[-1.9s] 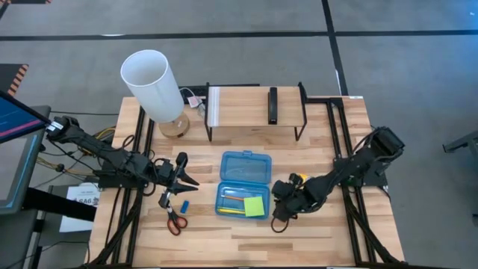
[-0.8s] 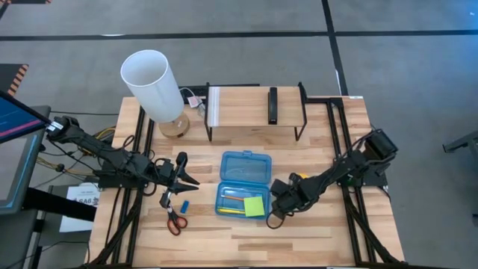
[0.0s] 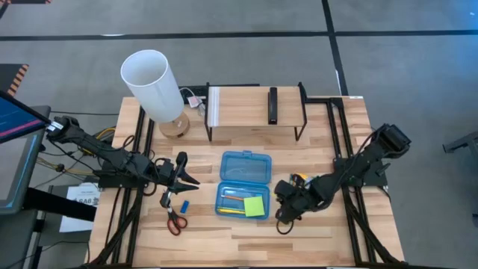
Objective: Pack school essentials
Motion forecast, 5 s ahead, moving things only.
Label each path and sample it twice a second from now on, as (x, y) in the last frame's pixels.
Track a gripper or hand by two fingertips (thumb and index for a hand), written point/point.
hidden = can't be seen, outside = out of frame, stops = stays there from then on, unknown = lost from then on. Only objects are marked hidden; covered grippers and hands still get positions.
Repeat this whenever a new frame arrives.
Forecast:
yellow highlighter: hidden (252, 203) (245, 204) (242, 206) stops
robot's left gripper: (200, 185)/(199, 187) (200, 184)/(199, 187) (200, 184)/(200, 187) (200, 187)/(199, 190) (193, 191)/(193, 193) (188, 200)/(188, 204) (185, 196)/(185, 202) (186, 199)/(184, 205) (185, 199)/(183, 205) (187, 198)/(185, 207) (187, 206)/(185, 214)
robot's right gripper: (277, 199)/(277, 198) (244, 197)/(244, 195) (241, 201)/(242, 195) stops

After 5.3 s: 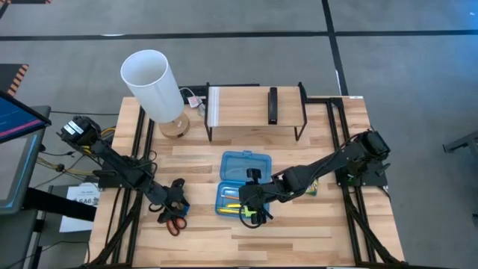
small blue eraser: (184, 211) (184, 211) (184, 212) (188, 203) (203, 202) (223, 199) (227, 197) stops
red and black scissors: (174, 216) (174, 216) (174, 216) (174, 216) (174, 216) (174, 216) (174, 216) (174, 216) (173, 217) (177, 215) (184, 211)
robot's left gripper: (187, 206)/(184, 214) (186, 207)/(185, 210) (187, 206)/(187, 206) (189, 199)/(189, 199) (204, 199)/(204, 199) (225, 201)/(225, 201) (229, 195)/(227, 201) (193, 197)/(192, 203) (175, 214)/(173, 218) (177, 220)/(174, 225) (193, 205)/(190, 214)

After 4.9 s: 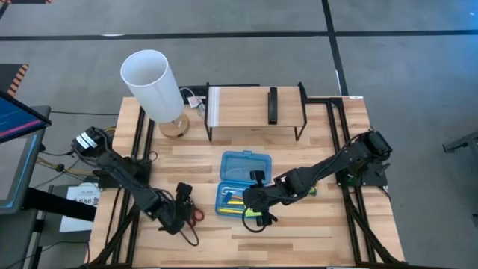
red and black scissors: (184, 211) (184, 211) (184, 211) (185, 211) (186, 209) (188, 202) hidden hidden hidden (195, 196) (218, 197)
robot's left gripper: (192, 204)/(189, 213) (192, 207)/(187, 216) (197, 205)/(190, 216) (195, 206)/(191, 213) (195, 206)/(192, 210) (195, 205)/(195, 205) (201, 202)/(198, 209) (200, 203)/(198, 206) (202, 202)/(202, 202) (204, 202)/(204, 202) (230, 208)/(230, 208)
robot's right gripper: (246, 205)/(246, 198) (246, 205)/(245, 198) (246, 204)/(245, 197) (246, 204)/(245, 197) (246, 204)/(245, 197) (246, 204)/(245, 197) (246, 204)/(245, 197) (246, 204)/(245, 197) (246, 204)/(245, 197) (247, 204)/(246, 197) (258, 188)/(258, 181)

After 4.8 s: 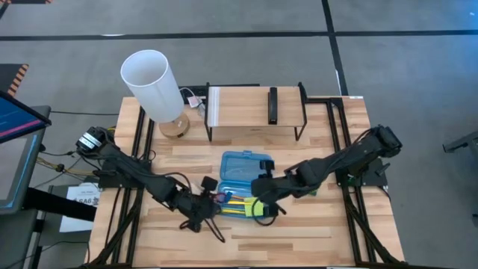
red and black scissors: (206, 197) (237, 197) hidden hidden (245, 197) stops
yellow crayon box: (303, 184) hidden hidden hidden hidden hidden (303, 184) (303, 184) (301, 187) (288, 214) (282, 227)
robot's left gripper: (217, 205)/(217, 205) (250, 206)/(250, 206) (256, 203)/(256, 204) (254, 199)/(254, 207) (240, 198)/(240, 204) (219, 190)/(219, 195) (219, 189)/(218, 194) (220, 188)/(219, 193) (219, 189)/(219, 194) (217, 196)/(216, 201) (221, 211)/(220, 215)
robot's right gripper: (253, 194)/(252, 187) (270, 182)/(271, 175) (279, 185)/(280, 178) (278, 184)/(279, 176) (282, 184)/(283, 177) (275, 189)/(275, 183) (287, 180)/(288, 174) (307, 167)/(310, 163) (307, 178)/(308, 177) (292, 206)/(293, 205) (289, 219)/(290, 218)

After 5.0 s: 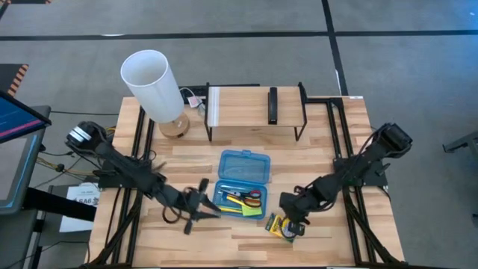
blue plastic pencil case: (242, 185) (242, 185) (242, 184) (242, 183) (240, 178) (238, 175) stops
yellow highlighter: (240, 203) (240, 203) (240, 202) (240, 200) (239, 196) stops
red and black scissors: (245, 197) (245, 197) (245, 196) (245, 194) (243, 188) (242, 183) stops
yellow crayon box: (282, 227) (282, 227) (282, 227) (281, 227) (281, 228) (280, 228) (279, 229) (278, 230) (273, 230) (267, 231) (265, 232)
green sticky note pad: (252, 206) (252, 206) (252, 206) (252, 204) (251, 198) (250, 194) stops
orange pencil: (240, 198) (240, 198) (240, 198) (240, 196) (240, 191) (239, 188) stops
hand on the left: outside outside outside outside outside outside outside (144, 18)/(143, 28) (185, 16)/(182, 26) (271, 5)/(265, 12) (311, 2)/(305, 7)
robot's left gripper: (221, 211)/(220, 215) (250, 228)/(248, 232) (258, 228)/(257, 232) (261, 222)/(260, 226) (261, 217)/(260, 222) (259, 224)/(258, 228) (258, 226)/(257, 230) (263, 227)/(262, 231) (257, 224)/(256, 228) (256, 227)/(256, 230) (256, 229)/(256, 230)
robot's right gripper: (289, 219)/(290, 218) (308, 233)/(308, 232) (305, 231)/(306, 229) (301, 219)/(301, 218) (294, 216)/(294, 215) (271, 214)/(271, 213) (287, 215)/(288, 214) (299, 232)/(299, 230) (285, 228)/(286, 227) (278, 226)/(278, 225) (277, 228)/(277, 226)

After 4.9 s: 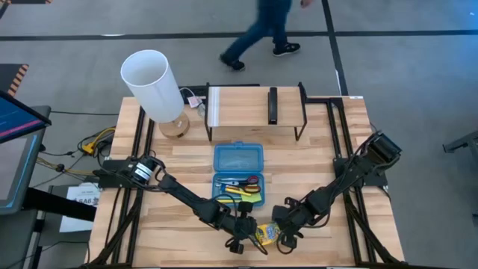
yellow crayon box: (267, 234) (260, 223) (253, 213) (246, 203) (243, 199) (240, 196) (237, 192) stops
robot's left gripper: (256, 230)/(256, 230) (257, 228)/(257, 228) (250, 222)/(250, 222) (241, 204)/(241, 204) (230, 184)/(230, 184) (226, 186)/(226, 186) (221, 180)/(221, 181) (207, 171)/(207, 171) (203, 159)/(203, 160) (210, 159)/(210, 159) (215, 160)/(215, 160)
robot's right gripper: (277, 227)/(277, 226) (275, 224)/(275, 223) (263, 212)/(263, 210) (255, 197)/(255, 195) (251, 195)/(251, 193) (252, 188)/(252, 187) (258, 185)/(258, 184) (263, 167)/(264, 166) (267, 157)/(268, 157) (263, 157)/(263, 157) (261, 158)/(262, 157)

